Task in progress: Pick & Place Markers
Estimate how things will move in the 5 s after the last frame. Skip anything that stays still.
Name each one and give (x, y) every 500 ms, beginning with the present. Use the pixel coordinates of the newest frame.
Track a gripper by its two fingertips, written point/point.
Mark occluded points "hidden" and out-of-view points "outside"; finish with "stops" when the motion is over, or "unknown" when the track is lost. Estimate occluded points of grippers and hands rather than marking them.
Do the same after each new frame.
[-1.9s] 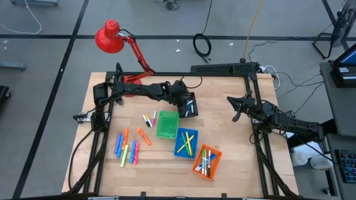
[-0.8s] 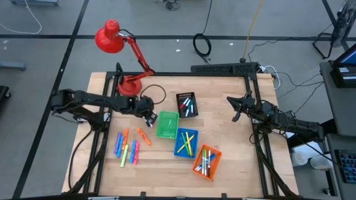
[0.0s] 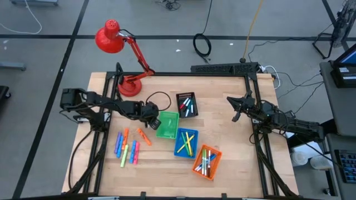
white marker with pink cap: hidden hidden (155, 113) hidden (182, 97) (185, 99) (188, 101) (186, 103) stops
robot's left gripper: (152, 118)/(156, 120) (150, 116)/(152, 118) (154, 113)/(154, 114) (158, 103)/(159, 104) (182, 97)/(183, 98) (188, 97)/(188, 98) (187, 100)/(188, 101) (185, 99)/(187, 103) (151, 102)/(154, 107) (133, 115)/(136, 119) (132, 117)/(134, 121)

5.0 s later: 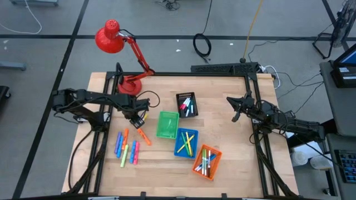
white marker with black cap: hidden hidden (139, 119) hidden (143, 117) (152, 108) (175, 100) (183, 101) (186, 104) stops
robot's left gripper: (132, 117)/(134, 121) (133, 118)/(135, 120) (137, 117)/(139, 120) (136, 119)/(138, 121) (139, 118)/(140, 119) (153, 107)/(154, 108) (180, 97)/(180, 98) (185, 104)/(185, 105) (186, 102)/(187, 104) (182, 100)/(184, 105) (148, 107)/(151, 112)

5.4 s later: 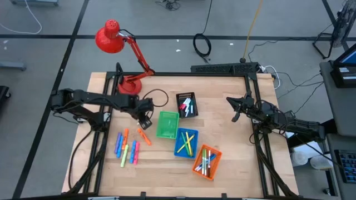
white marker with yellow cap: (143, 119) (143, 119) (143, 119) (159, 111) (179, 100) (186, 102) (187, 104) (184, 107) stops
robot's left gripper: (144, 116)/(147, 120) (143, 118)/(146, 122) (143, 120)/(143, 121) (157, 112)/(157, 113) (181, 98)/(181, 99) (188, 101)/(188, 103) (187, 101)/(188, 103) (181, 102)/(182, 104) (146, 113)/(147, 116) (122, 134)/(124, 135) (116, 141)/(120, 142)

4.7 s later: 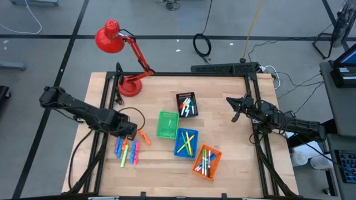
purple highlighter: (118, 143) (118, 143) hidden (128, 142) (135, 142) (141, 143) (140, 144) (140, 146) hidden hidden hidden
blue highlighter: (120, 147) (120, 147) hidden hidden (138, 146) (145, 147) (147, 147) (150, 147) stops
orange highlighter: (125, 139) (125, 139) (130, 139) (134, 139) (142, 139) (150, 137) (152, 137) stops
orange highlighter: (144, 137) (144, 137) (144, 137) (145, 136) (150, 134) (154, 131) stops
light green highlighter: (125, 156) (125, 156) (129, 157) (134, 159) (139, 160) (146, 163) (154, 166) (161, 169) (164, 170) stops
blue highlighter: (133, 152) (133, 152) (135, 152) (140, 152) (146, 153) (153, 154) (162, 155) (170, 156) stops
pink highlighter: (136, 153) (136, 153) (139, 153) (143, 154) (149, 154) (157, 155) (165, 157) (173, 158) stops
robot's left gripper: (120, 136)/(123, 136) (108, 145)/(111, 145) (114, 145)/(117, 145) (118, 141)/(121, 141) (127, 139)/(130, 140) (139, 139)/(142, 139) (144, 140)/(146, 141) (138, 144)/(141, 145) (132, 136)/(135, 138) (135, 126)/(138, 127) (148, 110)/(150, 112)

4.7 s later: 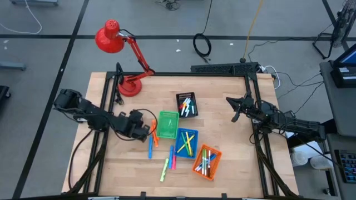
purple highlighter: hidden hidden (172, 117) (172, 124) (170, 125) (169, 127) stops
robot's left gripper: (138, 119)/(140, 120) (160, 108)/(162, 110) (175, 113)/(177, 115) (173, 122)/(174, 124) (166, 121)/(171, 125) (143, 120)/(150, 123) (146, 116)/(153, 119) (150, 121)/(157, 124) (142, 124)/(150, 126) (143, 126)/(148, 127) (142, 119)/(145, 121)

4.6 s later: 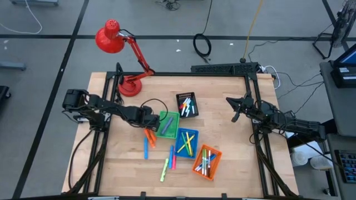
blue highlighter: (146, 148) (145, 148) (145, 148) (145, 148) (144, 147) (142, 147) (152, 136) (162, 126) (168, 120) (171, 122) (172, 124)
robot's left gripper: (143, 125)/(147, 126) (142, 118)/(146, 120) (135, 148)/(139, 150) (140, 146)/(144, 146) (140, 145)/(144, 146) (139, 144)/(141, 145) (156, 124)/(158, 126) (167, 115)/(169, 117) (172, 119)/(173, 121) stops

